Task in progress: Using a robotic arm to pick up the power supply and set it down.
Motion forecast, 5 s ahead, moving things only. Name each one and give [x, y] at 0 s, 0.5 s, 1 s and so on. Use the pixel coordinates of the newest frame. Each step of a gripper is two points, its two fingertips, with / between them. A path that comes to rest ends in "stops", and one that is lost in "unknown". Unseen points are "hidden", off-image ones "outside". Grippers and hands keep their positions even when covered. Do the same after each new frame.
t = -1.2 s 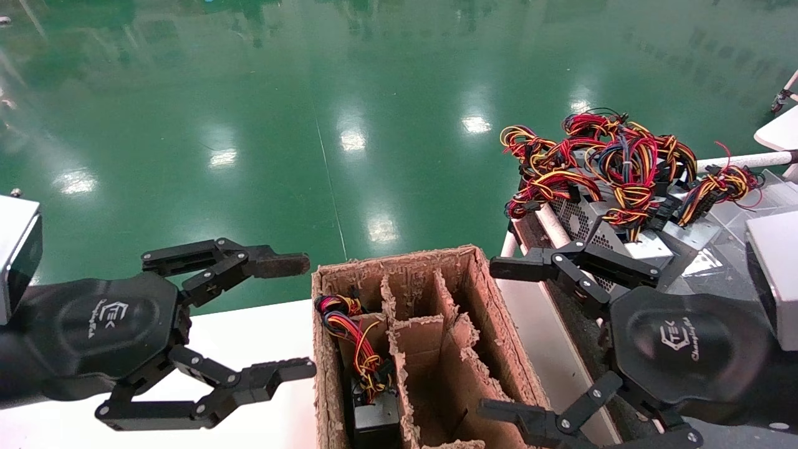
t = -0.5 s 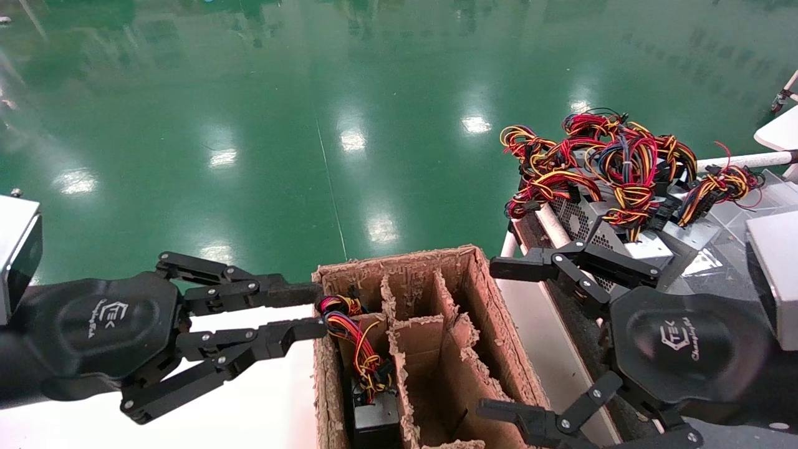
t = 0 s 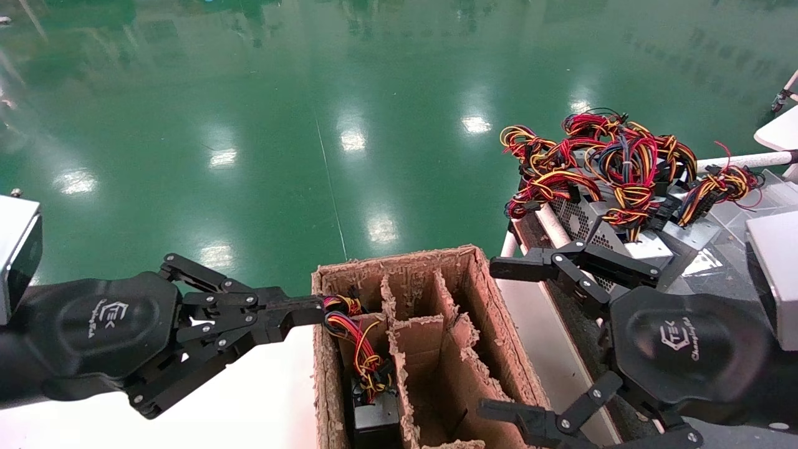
grey power supply with coloured cables: [370, 394] [370, 394] [370, 394] [370, 394] [370, 394] [370, 394] [370, 394] [370, 394] [405, 312] [439, 230] [557, 148]
robot's left gripper: [325, 314]/[325, 304] [325, 314]/[325, 303] [322, 333]/[321, 286] [311, 363]/[310, 264] [299, 381]/[301, 254] stops
robot's right gripper: [482, 405]/[489, 293] [469, 362]/[484, 273] [450, 340]/[471, 270] [392, 362]/[415, 308] [348, 391]/[371, 335] [339, 384]/[360, 336] [336, 364]/[350, 335] [338, 352]/[343, 343] [339, 319]/[341, 315] [376, 194]/[378, 190] [576, 0]/outside

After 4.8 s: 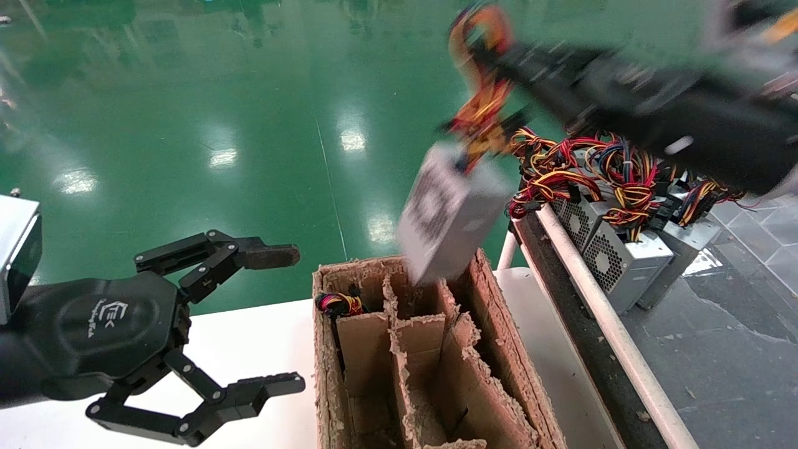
grey power supply with coloured cables: [460, 181] [682, 130] [788, 202] [760, 250] [738, 238] [729, 228] stops
robot's right gripper: [473, 75]/[475, 71] outside outside outside [774, 141]/[778, 140] [735, 137]/[739, 136] [736, 143]/[746, 139] [748, 124]/[781, 111] [726, 104]/[779, 75] [662, 120]/[710, 80] unknown

